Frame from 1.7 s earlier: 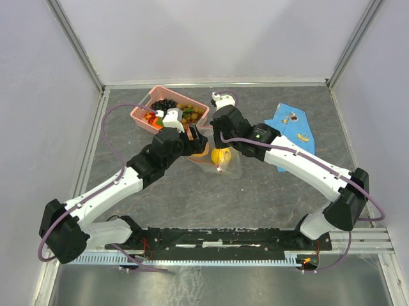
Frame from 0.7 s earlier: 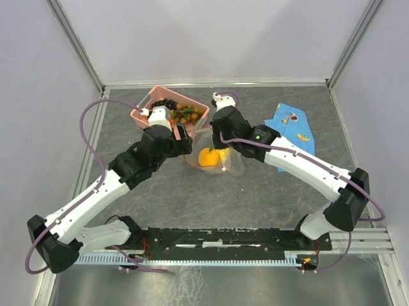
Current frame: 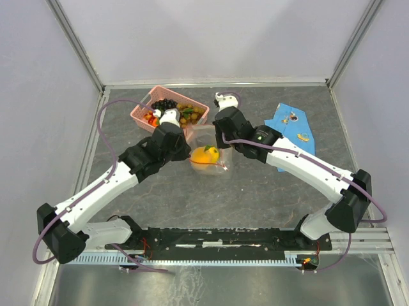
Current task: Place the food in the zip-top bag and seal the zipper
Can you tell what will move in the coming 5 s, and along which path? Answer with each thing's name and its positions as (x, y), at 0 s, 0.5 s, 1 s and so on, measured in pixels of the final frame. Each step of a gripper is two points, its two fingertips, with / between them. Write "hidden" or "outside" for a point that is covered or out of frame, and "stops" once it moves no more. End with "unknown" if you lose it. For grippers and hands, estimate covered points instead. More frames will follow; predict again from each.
clear zip-top bag: (210, 152) (210, 150) (210, 149) (215, 142) (221, 151) (224, 150) (229, 150) stops
yellow fruit: (210, 154) (207, 156) (203, 159) (212, 145) (215, 153) (216, 152) (224, 153) stops
peach: (201, 158) (210, 162) (219, 166) (227, 153) (229, 165) (230, 163) (238, 163) stops
robot's left gripper: (190, 148)/(190, 148) (195, 141)/(195, 141) (188, 143)/(188, 143) (194, 139)/(194, 139) (199, 145)/(199, 145) (188, 134)/(201, 133) (155, 122)/(173, 116) (146, 114)/(166, 112) (153, 121)/(171, 119) (156, 126)/(173, 125) (155, 126)/(172, 125)
robot's right gripper: (219, 136)/(219, 136) (226, 138)/(226, 138) (229, 131)/(229, 131) (236, 124)/(236, 124) (240, 137)/(240, 137) (241, 136)/(241, 136) (242, 135)/(242, 135) (241, 134)/(241, 134) stops

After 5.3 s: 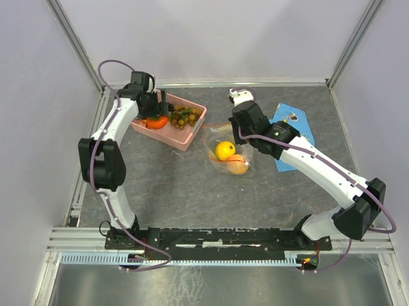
clear zip-top bag: (228, 150) (224, 149) (222, 150) (224, 152) (224, 152) (224, 153) (225, 155) (225, 154) (224, 154) (219, 154) (213, 155)
yellow fruit: (225, 150) (220, 149) (219, 150) (219, 151) (221, 150) (224, 150) (227, 150) (226, 149) (225, 149) (214, 151) (200, 155)
peach: (237, 164) (232, 163) (231, 164) (230, 164) (231, 164) (233, 165) (234, 166) (235, 166) (236, 166) (226, 170) (212, 176)
orange persimmon: (157, 121) (160, 127) (186, 127) (210, 138) (213, 144) (210, 149) (207, 153) (210, 157) (215, 161) (209, 164) (199, 167)
robot's left gripper: (149, 118)/(168, 115) (153, 123)/(171, 119) (177, 121)/(194, 122) (203, 132)/(219, 139) (206, 138)/(224, 146) (198, 142)/(217, 147) (196, 145)/(217, 147) (195, 147)/(216, 149) (181, 149)/(203, 150) (191, 162)/(195, 162) (203, 146)/(203, 146)
robot's right gripper: (238, 132)/(238, 132) (233, 131)/(233, 131) (228, 133)/(228, 133) (226, 134)/(226, 134) (225, 136)/(225, 136) (224, 137)/(224, 137) (223, 138)/(223, 138) (222, 138)/(222, 138) (223, 138)/(223, 138) (223, 138)/(223, 138) (232, 139)/(232, 139)

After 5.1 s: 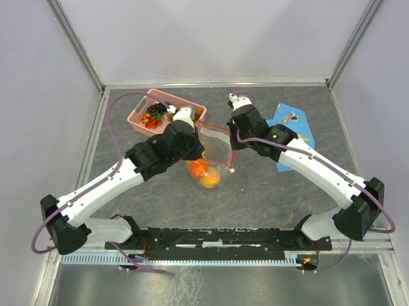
clear zip-top bag: (212, 155) (216, 156) (218, 157) (220, 155) (226, 152) stops
yellow fruit: (197, 156) (205, 155) (206, 155) (209, 153) (216, 150) (219, 149) stops
peach: (210, 177) (222, 173) (223, 172) (226, 170) (233, 167) (236, 165) stops
orange persimmon: (197, 168) (206, 173) (207, 173) (210, 172) (216, 168) (219, 167) stops
robot's left gripper: (203, 148)/(203, 148) (209, 154)/(209, 154) (204, 158)/(204, 158) (202, 153)/(202, 153) (202, 149)/(203, 149) (179, 132)/(196, 130) (147, 115)/(167, 110) (144, 114)/(162, 116) (145, 115)/(160, 117) (150, 120)/(161, 121) (153, 122)/(158, 123)
robot's right gripper: (232, 140)/(232, 140) (229, 144)/(229, 144) (230, 143)/(230, 143) (232, 142)/(232, 142) (241, 137)/(241, 137) (243, 136)/(243, 136) (242, 136)/(242, 136) stops

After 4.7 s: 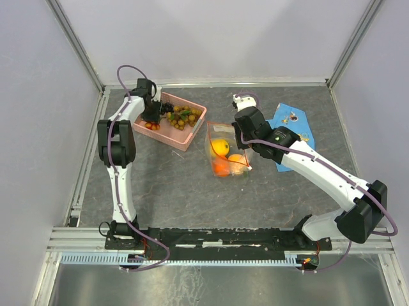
red cherry bunch with leaves: (152, 122) (151, 119) (150, 116) (158, 114) (182, 122) (212, 137) (219, 151) (220, 151) (224, 152) (226, 153) (228, 154)
robot's left gripper: (153, 123)/(158, 124) (152, 117)/(157, 117) (150, 114)/(154, 114) (153, 103)/(159, 103) (185, 120)/(189, 121) (213, 134)/(217, 133) (216, 152)/(221, 151) (219, 149)/(224, 147) (223, 147)/(228, 146) (224, 148)/(235, 146) (213, 143)/(227, 141)
robot's right gripper: (240, 137)/(240, 137) (239, 137)/(239, 137) (239, 137)/(239, 137) (237, 136)/(237, 136) (234, 138)/(234, 138) (233, 139)/(233, 139) (233, 141)/(233, 141) (232, 141)/(232, 141) (230, 142)/(230, 142) (233, 141)/(233, 141) (234, 141)/(234, 141)

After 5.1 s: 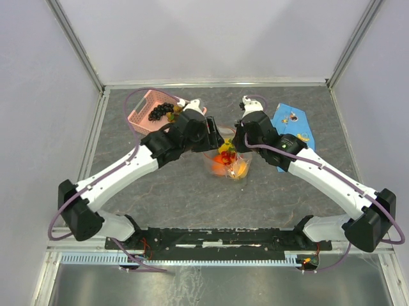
yellow fruit: (226, 147) (222, 147) (219, 146) (214, 146) (212, 147) stops
peach: (237, 169) (234, 169) (231, 169) stops
robot's left gripper: (209, 143)/(223, 141) (191, 144)/(204, 143) (206, 144)/(206, 144) (204, 144)/(204, 144) (203, 146)/(207, 146) (181, 129)/(197, 127) (150, 121)/(166, 113) (145, 108)/(160, 102) (149, 112)/(164, 115) (155, 114)/(164, 117) (157, 115)/(158, 115)
robot's right gripper: (234, 141)/(234, 141) (234, 141)/(234, 141) (244, 138)/(244, 138) (241, 131)/(241, 131) (237, 137)/(237, 137) (237, 135)/(237, 135) (234, 137)/(234, 137) (231, 139)/(231, 139) stops

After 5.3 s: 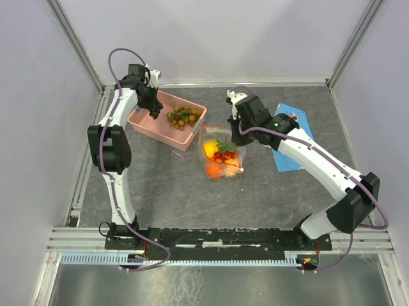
clear zip-top bag: (222, 152) (221, 152) (219, 153) (218, 154) (218, 155) (217, 155) (218, 156) (221, 156) (216, 156) (208, 157) (208, 161)
peach: (231, 166) (231, 166) (231, 165) (231, 163) (231, 164) (230, 165) (229, 167) (233, 167) (229, 166) (218, 168) (213, 173)
orange persimmon: (214, 169) (214, 169) (215, 169) (215, 168) (214, 168) (213, 167) (212, 165) (212, 166) (208, 167) (197, 169) (194, 173)
red cherry bunch with leaves: (224, 152) (223, 152) (222, 152) (220, 152) (220, 153) (219, 154) (219, 156) (221, 157) (218, 156) (210, 158) (206, 163)
dark grape bunch: (155, 108) (151, 106) (161, 113) (194, 136) (210, 146) (215, 146) (217, 149) hidden hidden hidden hidden
robot's left gripper: (154, 109)/(155, 110) (148, 107)/(149, 107) (155, 110)/(157, 110) (193, 135)/(194, 135) (210, 147)/(211, 147) (213, 145)/(214, 145) (223, 150)/(225, 150) (224, 157)/(231, 157) (210, 154)/(224, 155) (196, 158)/(213, 159) (205, 158)/(221, 159)
robot's right gripper: (233, 140)/(233, 140) (231, 138)/(231, 138) (226, 137)/(226, 137) (223, 137)/(223, 137) (222, 137)/(222, 137) (222, 138)/(222, 138) (222, 139)/(222, 139) (229, 140)/(229, 140) (225, 136)/(225, 136) (219, 136)/(219, 136) (228, 140)/(228, 140)

